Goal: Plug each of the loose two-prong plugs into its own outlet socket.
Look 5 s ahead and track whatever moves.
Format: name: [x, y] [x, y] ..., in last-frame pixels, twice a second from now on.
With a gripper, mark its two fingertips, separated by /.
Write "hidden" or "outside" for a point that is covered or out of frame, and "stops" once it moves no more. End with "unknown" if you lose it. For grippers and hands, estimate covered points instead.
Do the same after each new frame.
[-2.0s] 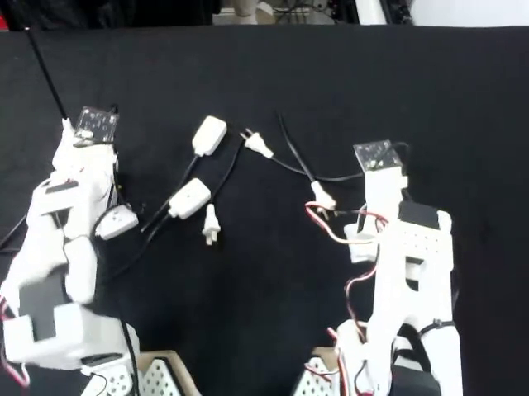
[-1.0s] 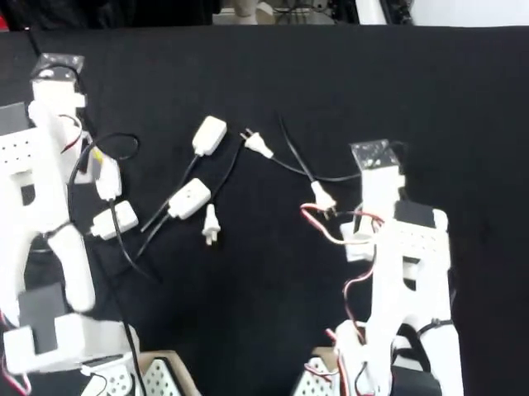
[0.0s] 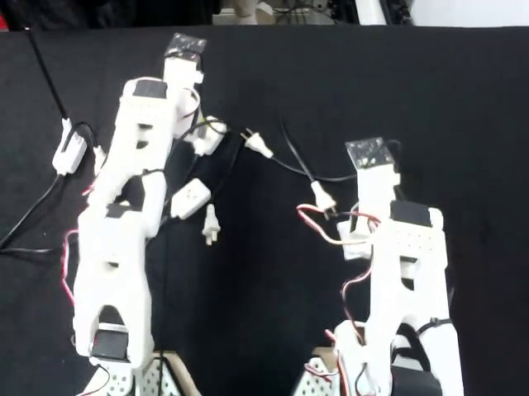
left gripper: [204, 137]/[183, 130] [214, 120]/[189, 120] [220, 140]/[193, 130] [213, 145]/[189, 135] [198, 133]/[175, 128] [204, 164]/[182, 156] [193, 261]/[176, 245] [212, 315]/[203, 294] [229, 309]/[222, 287] [245, 317]/[235, 284] [255, 324]/[243, 282]
right gripper: [377, 222]/[369, 222] [377, 222]/[369, 222] [377, 222]/[369, 222] [377, 222]/[369, 222] [377, 222]/[369, 222] [377, 222]/[369, 222] [377, 223]/[368, 224] [360, 195]/[341, 206] [349, 183]/[324, 198] [344, 185]/[320, 202] [340, 187]/[317, 204]

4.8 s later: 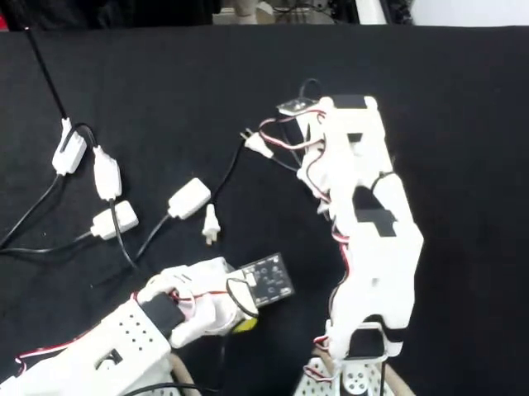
white two-prong plug with black cord: [323, 198] [323, 198] [323, 198] [324, 204] [319, 204] [312, 209] [320, 217] [328, 226] hidden hidden hidden
left gripper: [255, 323]/[243, 282] [254, 326]/[242, 282] [253, 329]/[241, 282] [253, 329]/[241, 282] [253, 329]/[241, 282] [253, 329]/[241, 282] [253, 311]/[236, 270] [254, 294]/[231, 257] [258, 244]/[218, 223] [240, 238]/[197, 219] [238, 248]/[192, 228]
right gripper: [341, 186]/[317, 204] [340, 188]/[317, 203] [339, 189]/[317, 203] [333, 197]/[317, 207] [327, 198]/[313, 206] [321, 203]/[307, 211] [327, 210]/[313, 218] [333, 216]/[319, 224] [284, 255]/[274, 266] [269, 266]/[258, 277] [296, 256]/[284, 264]

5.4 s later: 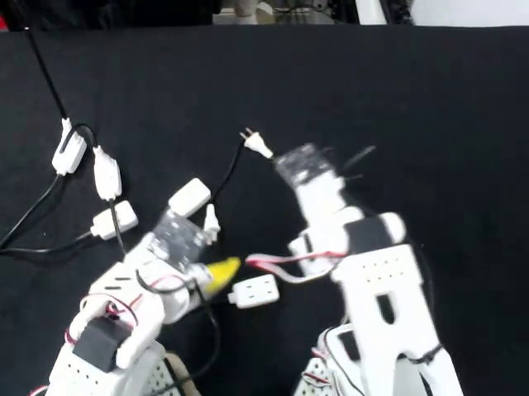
white outlet socket with black cord: [255, 292] [255, 292] hidden hidden hidden hidden [259, 274] [261, 280] hidden hidden [259, 233]
left gripper: [240, 260]/[190, 238] [263, 315]/[237, 277] [263, 317]/[249, 281] [254, 292]/[242, 269] [255, 293]/[238, 264] [266, 303]/[246, 263] [264, 288]/[247, 255] [262, 288]/[248, 259] [263, 270]/[245, 244] [271, 265]/[246, 235] [271, 257]/[240, 225]
right gripper: [327, 243]/[313, 249] [386, 217]/[371, 216] [410, 216]/[395, 213] [410, 216]/[395, 213] [410, 216]/[395, 213] [410, 216]/[395, 213] [409, 216]/[394, 213] [409, 216]/[394, 213] [409, 216]/[394, 213] [409, 216]/[394, 213] [403, 215]/[388, 213]

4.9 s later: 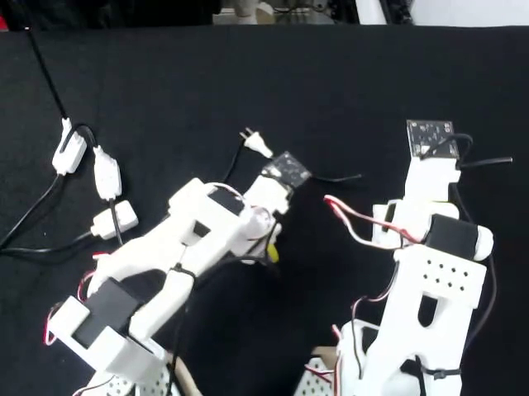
left gripper: [277, 261]/[246, 228] [249, 244]/[214, 216] [208, 242]/[164, 225] [177, 253]/[132, 245] [170, 259]/[128, 251] [170, 260]/[128, 252] [170, 260]/[128, 252] [170, 260]/[128, 252] [170, 260]/[128, 252] [170, 260]/[128, 252] [189, 259]/[145, 247]
right gripper: [409, 216]/[394, 213] [377, 213]/[362, 214] [323, 217]/[310, 223] [281, 222]/[269, 232] [276, 219]/[264, 229] [275, 218]/[263, 228] [275, 217]/[263, 227] [277, 216]/[263, 227] [282, 213]/[264, 228] [288, 210]/[264, 230] [316, 211]/[290, 231]

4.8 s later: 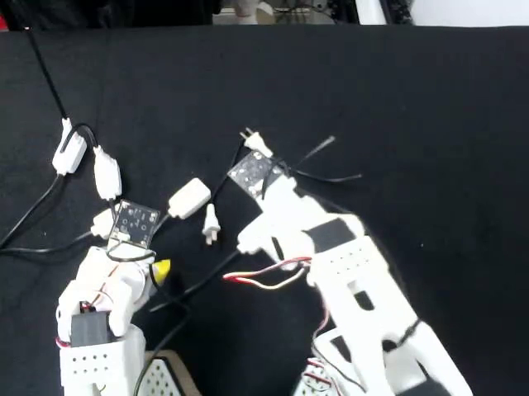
white outlet socket with black cord: [259, 233] [259, 233] [259, 233] [259, 233] [259, 233] hidden hidden hidden [79, 189] stops
white two-prong plug with black cord: hidden [269, 220] [269, 220] hidden hidden hidden hidden hidden hidden hidden [72, 172]
left gripper: [170, 260]/[128, 252] [218, 257]/[170, 240] [259, 256]/[221, 231] [274, 255]/[244, 227] [275, 253]/[246, 226] [262, 246]/[242, 224] [218, 228]/[200, 214] [154, 205]/[133, 199] [89, 181]/[66, 185] [93, 191]/[58, 190] [190, 221]/[160, 210]
right gripper: [291, 208]/[264, 230] [354, 216]/[328, 231] [392, 215]/[374, 221] [402, 216]/[389, 216] [403, 221]/[393, 219] [403, 222]/[393, 220] [403, 222]/[393, 220] [403, 222]/[393, 220] [403, 222]/[393, 220] [403, 222]/[393, 220] [398, 222]/[388, 220]

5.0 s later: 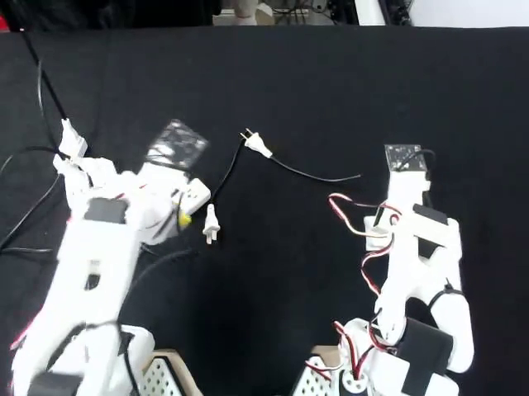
white outlet socket with black cord: [189, 199] [189, 199] [189, 199] [181, 200] [167, 202] hidden hidden hidden [233, 285] [231, 279] [231, 275]
left gripper: [190, 221]/[160, 210] [198, 217]/[168, 201] [206, 213]/[176, 193] [200, 208]/[172, 189] [185, 202]/[162, 189] [206, 245]/[187, 229] [249, 304]/[236, 283] [250, 299]/[233, 277] [252, 307]/[225, 272] [233, 283]/[206, 257] [234, 263]/[202, 243]

